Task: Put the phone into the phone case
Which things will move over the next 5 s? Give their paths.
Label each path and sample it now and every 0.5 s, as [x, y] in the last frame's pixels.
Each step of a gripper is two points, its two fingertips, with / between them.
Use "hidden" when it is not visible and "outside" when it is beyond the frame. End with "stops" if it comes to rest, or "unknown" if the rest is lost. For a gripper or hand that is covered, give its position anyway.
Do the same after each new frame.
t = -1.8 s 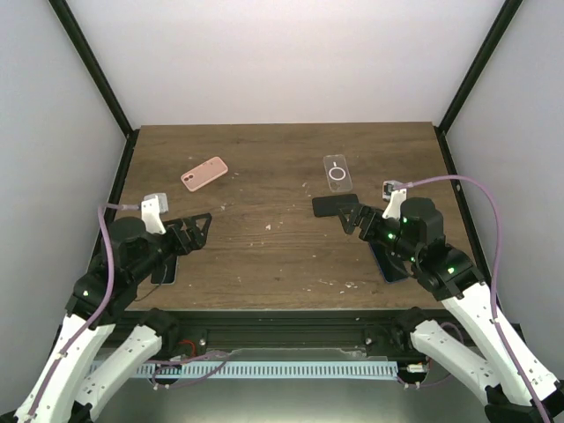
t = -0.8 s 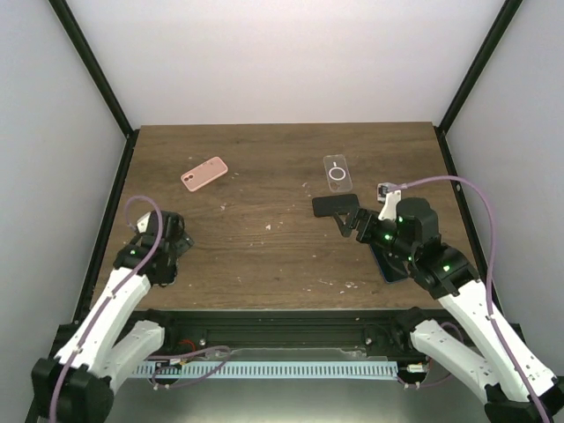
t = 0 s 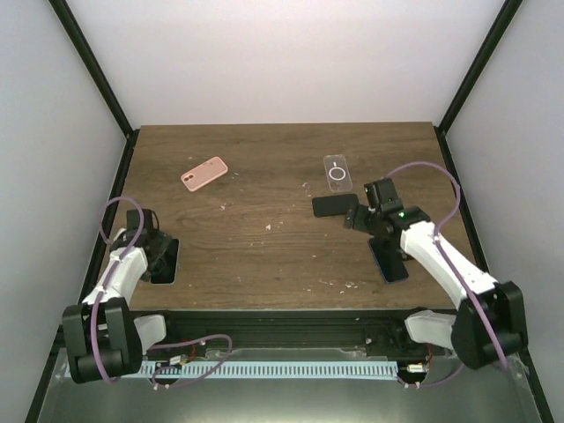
black phone case: [404, 237] [404, 237] [404, 235] [404, 231] [378, 226] [317, 236] [294, 259] stops
silver-edged phone: [165, 262] [173, 259] stops
robot's left gripper: [143, 268]/[158, 241] [158, 268]/[171, 242] [160, 260]/[174, 232] [165, 233]/[184, 213] [176, 231]/[196, 215] [181, 233]/[201, 217] [190, 236]/[209, 221] [194, 238]/[213, 223] stops
robot's right gripper: [348, 216]/[379, 225] [388, 212]/[400, 218] [389, 208]/[398, 215] [394, 212]/[394, 212] [361, 202]/[361, 202] [290, 240]/[291, 240] [279, 272]/[285, 267] [295, 229]/[315, 226] [297, 194]/[317, 195] [299, 194]/[319, 194] [302, 204]/[322, 204]

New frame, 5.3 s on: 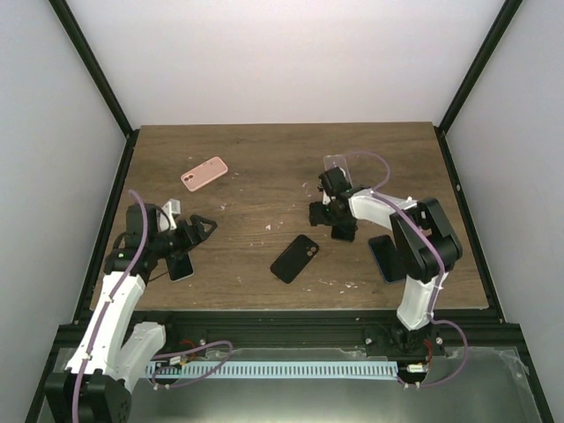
black phone case: [294, 259] [294, 259] [294, 259] [296, 260] [298, 260] [312, 266] stops
black phone: [345, 221] [349, 223] [348, 223] [346, 223] [345, 223] [343, 226] [324, 238] [306, 254] [309, 263] stops
robot's left gripper: [199, 237]/[216, 224] [225, 242]/[243, 232] [245, 245]/[261, 237] [262, 254]/[277, 248] [279, 263]/[293, 259] [298, 274]/[311, 268] [283, 253]/[303, 247] [249, 241]/[274, 238] [244, 247]/[269, 243] [248, 250]/[272, 246] [250, 252]/[273, 248]
robot's right gripper: [311, 219]/[331, 219] [324, 219]/[355, 218] [333, 217]/[363, 215] [334, 221]/[361, 219] [333, 222]/[357, 221] [332, 225]/[356, 226] [311, 236]/[335, 238] [292, 252]/[315, 256] [296, 261]/[319, 267] stops

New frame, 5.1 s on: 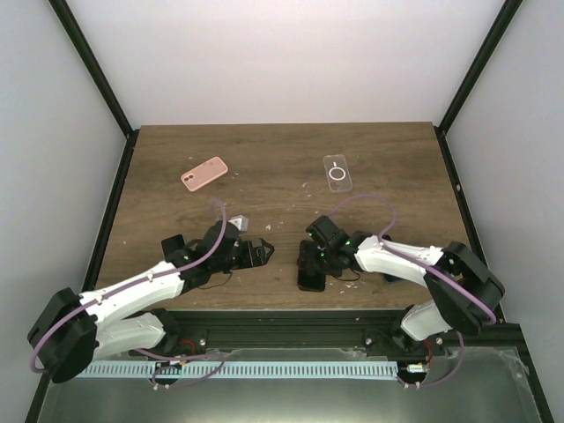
black phone case: [312, 266] [312, 267] [311, 267] [308, 267] [305, 266] [304, 266] [306, 266] [306, 266] [300, 268] stops
black phone: [312, 265] [312, 266] [311, 266] [308, 266] [305, 265] [304, 265] [306, 265] [306, 266] [300, 267] stops
robot's left gripper: [251, 253]/[274, 248] [254, 257]/[275, 253] [268, 260]/[284, 258] [281, 269]/[291, 266] [285, 267]/[292, 265] [287, 268]/[294, 266] [293, 271]/[296, 270] [294, 271]/[296, 271] [287, 277]/[293, 276] [280, 263]/[287, 262] [285, 265]/[287, 264]
robot's right gripper: [298, 262]/[322, 267] [297, 260]/[324, 265] [313, 261]/[331, 264] [316, 269]/[328, 271] [311, 271]/[319, 272] [314, 269]/[321, 271] [312, 271]/[319, 273] [311, 271]/[318, 273] [306, 268]/[313, 270] [305, 267]/[313, 269] [301, 266]/[309, 269]

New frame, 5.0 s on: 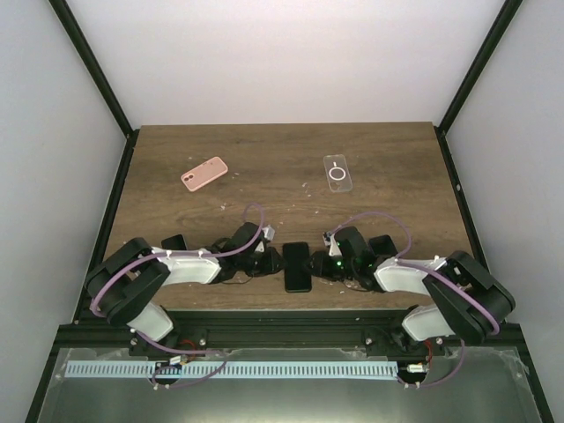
black phone case: [297, 267] [292, 266] [289, 264] [287, 260] [282, 259] [280, 263] [278, 263] [276, 263] [276, 262] [277, 256] [280, 246]
black phone: [297, 267] [292, 266] [289, 264] [287, 260] [282, 259] [280, 263] [278, 263] [276, 263] [276, 262] [277, 256] [280, 246]
robot's left gripper: [285, 265]/[287, 264] [279, 270]/[282, 269] [277, 270]/[283, 268] [251, 242]/[264, 239] [255, 245]/[256, 250] [261, 244]/[259, 246] [261, 241]/[261, 242] [260, 242]/[259, 243] [260, 242]/[260, 242] [259, 243]/[261, 242] [263, 254]/[264, 253]
robot's right gripper: [301, 266]/[309, 269] [293, 262]/[299, 265] [295, 265]/[298, 266] [291, 259]/[293, 259] [293, 258]/[293, 257] [290, 262]/[289, 262] [286, 262]/[285, 262] [284, 261]/[283, 261] [284, 262]/[282, 261] [282, 255]/[281, 255] [289, 233]/[289, 234]

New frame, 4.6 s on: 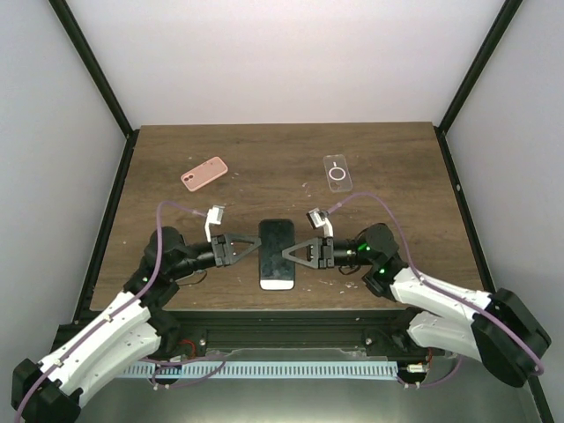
black phone case: [277, 255] [280, 245] [284, 235] [281, 241] [277, 246] [274, 238] [271, 231] [272, 233] [273, 237] [273, 242] [273, 248]
black phone: [277, 255] [280, 245] [284, 235] [281, 241] [277, 246] [274, 238] [271, 231] [272, 233] [273, 237] [273, 242] [273, 248]
robot's left gripper: [259, 244]/[261, 242] [263, 255]/[264, 254] [264, 256]/[265, 256] [263, 253]/[266, 253] [267, 249]/[268, 249] [264, 242]/[265, 242] [262, 235]/[262, 235] [261, 237]/[261, 237] [261, 235]/[262, 237] [264, 238]/[264, 239] [265, 243]/[265, 244]
robot's right gripper: [283, 252]/[282, 252] [290, 233]/[290, 233] [289, 233]/[289, 234] [285, 242]/[286, 242] [281, 244]/[282, 244] [280, 248]/[282, 248] [280, 253]/[281, 253] [280, 253]/[281, 253] [287, 260]/[287, 259] [284, 263]/[284, 260] [280, 252]/[281, 251]

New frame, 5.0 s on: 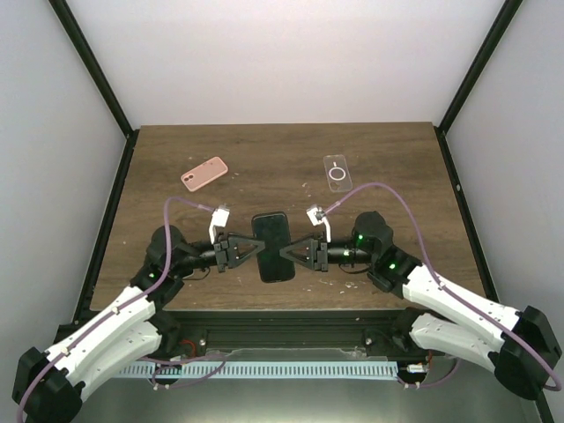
black phone case: [273, 248] [283, 239] [293, 231] [292, 223] [284, 222] [282, 224] [283, 229] [288, 234] [291, 236] stops
black phone: [273, 248] [283, 239] [293, 231] [292, 223] [284, 222] [282, 224] [283, 229] [288, 234] [291, 236] stops
robot's left gripper: [265, 243]/[265, 244] [259, 235]/[266, 239] [233, 237]/[254, 236] [248, 246]/[260, 241] [271, 244]/[276, 238] [273, 243]/[274, 241] [261, 250]/[271, 242] [241, 254]/[261, 245] [230, 254]/[254, 245] [227, 242]/[252, 237] [223, 237]/[249, 236]
robot's right gripper: [280, 252]/[281, 251] [280, 248]/[281, 247] [298, 233]/[299, 233] [297, 226]/[298, 227] [288, 224]/[288, 226] [287, 225]/[288, 226] [289, 231]/[290, 232] [292, 235]/[294, 236] [294, 233]/[301, 237] [303, 218]/[326, 226] [353, 216]/[379, 237]

